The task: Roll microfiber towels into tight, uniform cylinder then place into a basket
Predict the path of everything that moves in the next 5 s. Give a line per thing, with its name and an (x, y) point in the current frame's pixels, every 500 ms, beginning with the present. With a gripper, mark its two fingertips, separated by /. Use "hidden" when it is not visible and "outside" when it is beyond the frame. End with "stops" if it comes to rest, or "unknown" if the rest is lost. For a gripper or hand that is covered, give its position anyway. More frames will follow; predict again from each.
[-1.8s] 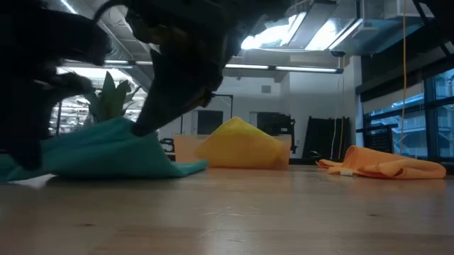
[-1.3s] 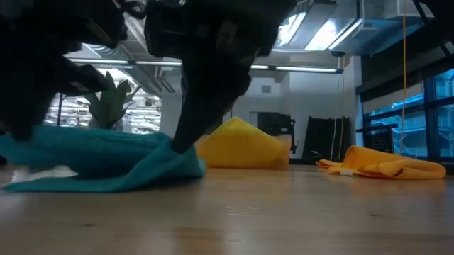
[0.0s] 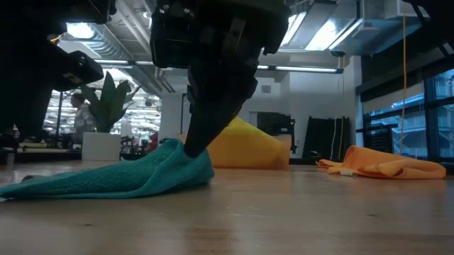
teal microfiber towel: (119, 173) (138, 152) (165, 160) (173, 164) (175, 165) (175, 165) (175, 165) (175, 163) (172, 147) (171, 134) (173, 139)
robot's left gripper: (30, 135)/(8, 131) (36, 91)/(14, 81) (39, 83)/(18, 73) (44, 83)/(24, 74) (44, 83)/(24, 74) (44, 84)/(24, 74) (44, 84)/(25, 74) (45, 83)/(25, 73) (30, 80)/(8, 69) (9, 76)/outside (90, 78)/(80, 73)
robot's right gripper: (191, 153)/(191, 153) (183, 116)/(183, 116) (195, 142)/(195, 142) (201, 151)/(203, 152) (197, 136)/(202, 139) (215, 148)/(201, 142) (209, 175)/(196, 163) (206, 175)/(203, 171) (224, 141)/(224, 141) (209, 117)/(209, 117) (206, 133)/(206, 133)

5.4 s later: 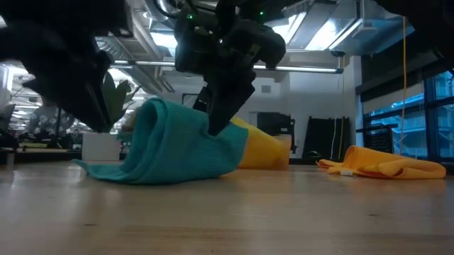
teal microfiber towel: (172, 144) (160, 144) (149, 145) (142, 147) (156, 147) (202, 143) (206, 153) (198, 159) (189, 159) (182, 159) (182, 160)
robot's left gripper: (107, 127)/(102, 130) (110, 155)/(106, 161) (114, 155)/(108, 161) (139, 154)/(133, 159) (120, 148)/(111, 152) (93, 119)/(82, 121) (83, 115)/(70, 116) (82, 113)/(68, 115) (81, 114)/(68, 115) (74, 112)/(59, 114) (69, 113)/(54, 115)
robot's right gripper: (211, 132)/(211, 133) (195, 128)/(195, 128) (187, 138)/(187, 139) (181, 135)/(181, 136) (191, 136)/(191, 136) (241, 137)/(240, 137) (237, 164)/(237, 165) (215, 166)/(215, 173) (190, 130)/(192, 145) (215, 117)/(209, 128) (186, 144)/(180, 149)

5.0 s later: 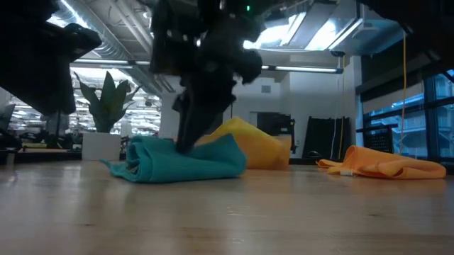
teal microfiber towel: (182, 160) (188, 160) (188, 160) (188, 161) (187, 160) (216, 147) (233, 147) (231, 155) (214, 161) (208, 159) (206, 158)
robot's left gripper: (69, 113)/(54, 115) (69, 113)/(55, 115) (69, 113)/(55, 115) (69, 114)/(55, 115) (69, 113)/(55, 114) (69, 113)/(55, 114) (70, 113)/(56, 114) (78, 114)/(66, 115) (78, 114)/(65, 116) stops
robot's right gripper: (186, 144)/(180, 149) (190, 149)/(185, 153) (192, 155)/(183, 152) (200, 185)/(188, 179) (188, 182)/(186, 181) (230, 138)/(229, 139) (220, 138)/(219, 138) (227, 147)/(227, 148) (203, 162)/(202, 164) (194, 131)/(190, 142) (230, 119)/(221, 127)

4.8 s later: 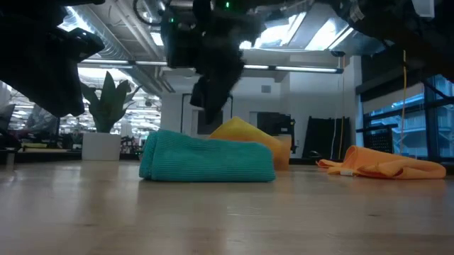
teal microfiber towel: (206, 158) (206, 158) (206, 158) (206, 159) (208, 156) (217, 127) (227, 98) (236, 80) (244, 107) (252, 131) (250, 134)
robot's left gripper: (77, 114)/(64, 115) (73, 114)/(60, 115) (73, 113)/(59, 115) (72, 113)/(59, 114) (72, 114)/(59, 115) (63, 112)/(47, 112) (50, 111)/(32, 111) (50, 111)/(32, 112) (54, 111)/(37, 113) (86, 99)/(76, 102) (86, 100)/(76, 103)
robot's right gripper: (215, 108)/(209, 120) (216, 128)/(208, 130) (211, 128)/(201, 130) (200, 158)/(190, 157) (200, 186)/(191, 181) (196, 180)/(196, 179) (208, 127)/(208, 126) (231, 71)/(231, 71) (237, 103)/(237, 103) (246, 131)/(246, 131) (243, 135)/(243, 134)

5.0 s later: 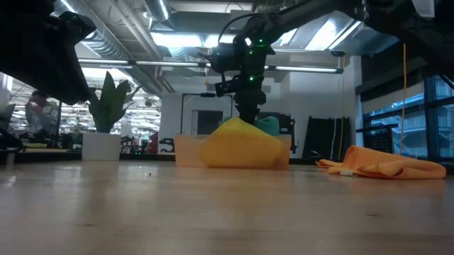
robot's left gripper: (86, 100)/(76, 103) (86, 100)/(76, 103) (86, 100)/(76, 103) (116, 62)/(112, 61) (182, 26)/(180, 23) (253, 55)/(251, 55) (251, 58)/(249, 57) (248, 51)/(245, 50) (246, 47)/(243, 45) (244, 44)/(240, 41) (244, 44)/(240, 42)
robot's right gripper: (243, 135)/(243, 134) (244, 136)/(244, 134) (252, 100)/(253, 101) (271, 52)/(271, 58) (333, 70)/(331, 77) (358, 75)/(355, 82) (373, 137)/(379, 136) (339, 133)/(348, 139) (353, 141)/(363, 147) (372, 172)/(384, 174) (357, 169)/(364, 172)

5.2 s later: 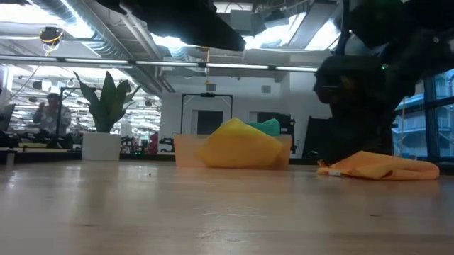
orange microfiber towel: (378, 167) (378, 167) (377, 166) (355, 169) (330, 173) (315, 177) (300, 181) (287, 185) stops
robot's left gripper: (243, 45)/(240, 43) (239, 52)/(235, 50) (237, 55)/(233, 54) (236, 54)/(232, 52) (230, 64)/(225, 63) (204, 92)/(199, 91) (189, 86)/(180, 84) (191, 139)/(178, 140) (188, 141)/(168, 145) (199, 174)/(181, 185) (191, 173)/(171, 185)
robot's right gripper: (323, 160)/(326, 164) (316, 117)/(316, 118) (355, 150)/(356, 149) (351, 177)/(351, 176) (314, 193)/(314, 193) (248, 202)/(249, 202) (256, 106)/(256, 106) (301, 88)/(301, 88) (325, 87)/(325, 87) (334, 80)/(334, 80) (322, 65)/(322, 65)

